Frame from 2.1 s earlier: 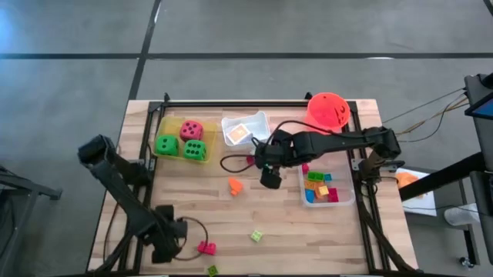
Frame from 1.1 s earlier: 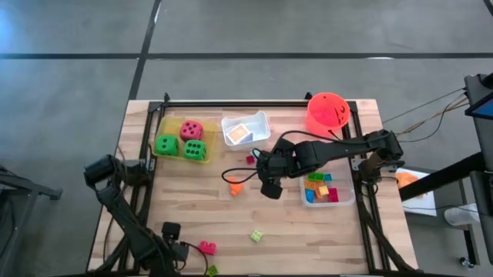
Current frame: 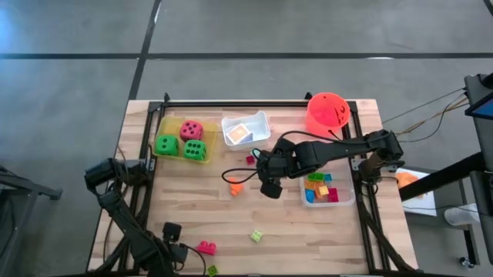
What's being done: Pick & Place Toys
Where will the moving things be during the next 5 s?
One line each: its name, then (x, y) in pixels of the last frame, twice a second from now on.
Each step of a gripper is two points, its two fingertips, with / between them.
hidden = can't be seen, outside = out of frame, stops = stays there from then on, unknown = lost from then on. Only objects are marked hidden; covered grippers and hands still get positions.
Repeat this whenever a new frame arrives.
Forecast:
yellow toy brick: hidden hidden hidden hidden (216, 196) (236, 184) (239, 182) (240, 181) (240, 181) (240, 181) (253, 176)
robot's left gripper: (174, 242)/(168, 260) (173, 247)/(170, 255) (174, 249)/(171, 256) (193, 222)/(193, 229) (217, 189)/(217, 196) (241, 181)/(239, 189) (244, 176)/(242, 184) (244, 179)/(241, 187) (245, 177)/(242, 184) (247, 172)/(240, 189) (241, 156)/(241, 178)
robot's right gripper: (265, 176)/(270, 160) (264, 176)/(270, 161) (265, 181)/(270, 165) (270, 195)/(272, 178) (268, 190)/(271, 173) (260, 198)/(259, 182) (246, 192)/(245, 176) (239, 188)/(238, 173) (237, 181)/(237, 174) (237, 181)/(237, 174) (241, 179)/(241, 171)

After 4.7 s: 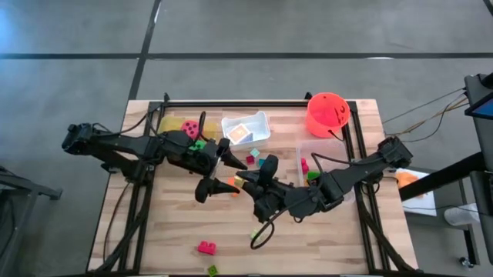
yellow toy brick: (240, 181) (262, 173) (275, 168) hidden hidden hidden hidden hidden hidden hidden hidden
robot's left gripper: (247, 170)/(240, 191) (233, 155)/(233, 177) (217, 160)/(222, 181) (208, 159)/(211, 182) (201, 157)/(205, 179) stops
robot's right gripper: (237, 181)/(237, 174) (250, 174)/(251, 166) (293, 173)/(294, 166) (317, 171)/(318, 164) (317, 181)/(318, 175) (316, 186)/(317, 181) (315, 187)/(316, 182) (318, 183)/(319, 178) stops

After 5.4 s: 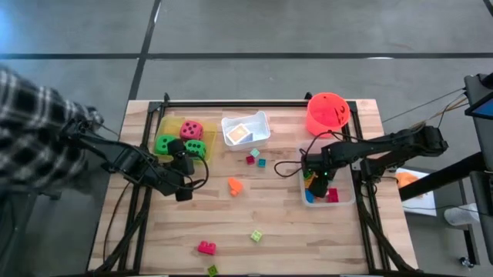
robot's left gripper: (200, 156)/(204, 178) (201, 156)/(204, 178) (201, 156)/(205, 178) (207, 158)/(213, 180) (220, 161)/(221, 184) (231, 168)/(227, 188) (236, 173)/(229, 191) (236, 176)/(228, 192) (234, 183)/(229, 191) (230, 187)/(228, 190) (230, 186)/(228, 191)
robot's right gripper: (318, 185)/(321, 179) (318, 191)/(323, 180) (318, 186)/(325, 174) (316, 189)/(324, 176) (313, 193)/(321, 179) (299, 200)/(305, 185) (301, 194)/(308, 179) (298, 192)/(306, 176) stops

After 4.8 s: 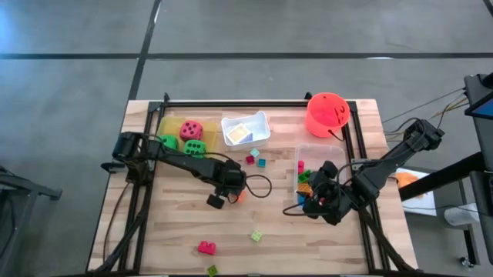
large orange toy brick: (238, 194) (238, 194) (239, 195) (239, 196) (240, 197) (240, 199) (240, 197) (243, 193) (250, 194) (251, 198) (250, 201)
robot's left gripper: (230, 187)/(229, 190) (230, 184)/(226, 193) (240, 182)/(235, 199) (244, 185)/(239, 203) (242, 187)/(238, 204) (242, 187)/(238, 201) (240, 188)/(237, 200) (247, 181)/(245, 195) (257, 195)/(253, 207) (258, 196)/(253, 208) (257, 200)/(251, 211)
robot's right gripper: (297, 192)/(304, 177) (297, 192)/(305, 177) (297, 192)/(304, 177) (296, 192)/(304, 177) (296, 193)/(304, 178) (296, 193)/(304, 178) (295, 194)/(303, 178) (290, 197)/(296, 180) (273, 208)/(272, 191) (259, 208)/(257, 190) (251, 213)/(244, 196)

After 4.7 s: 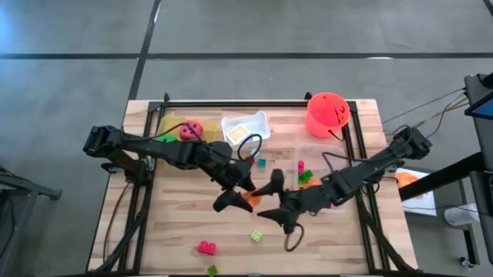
large orange toy brick: (251, 199) (250, 202) (251, 205) (253, 203) (279, 187) (309, 171) hidden hidden hidden hidden hidden
robot's left gripper: (258, 197)/(252, 209) (257, 200)/(250, 212) (257, 199)/(249, 213) (255, 195)/(245, 213) (226, 171)/(221, 192) (205, 162)/(205, 182) stops
robot's right gripper: (256, 213)/(251, 195) (249, 212)/(244, 198) (248, 209)/(245, 202) (250, 209)/(247, 203) (273, 192)/(272, 185) (312, 174)/(313, 167) (316, 177)/(317, 171) (313, 181)/(314, 175) (312, 185)/(313, 179) stops

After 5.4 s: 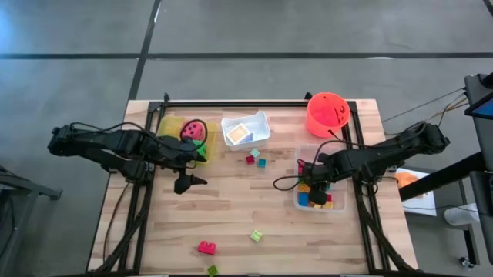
robot's left gripper: (206, 161)/(207, 182) (206, 161)/(207, 182) (206, 161)/(207, 182) (206, 161)/(206, 182) (208, 157)/(208, 177) (198, 159)/(196, 179) stops
robot's right gripper: (312, 186)/(314, 181) (312, 188)/(314, 182) (311, 193)/(315, 178) (317, 188)/(323, 171) (293, 165)/(302, 149) (264, 165)/(269, 147) (260, 171)/(260, 154) (261, 173)/(262, 157) (261, 174)/(262, 163) (261, 172)/(262, 166) (266, 170)/(266, 164)

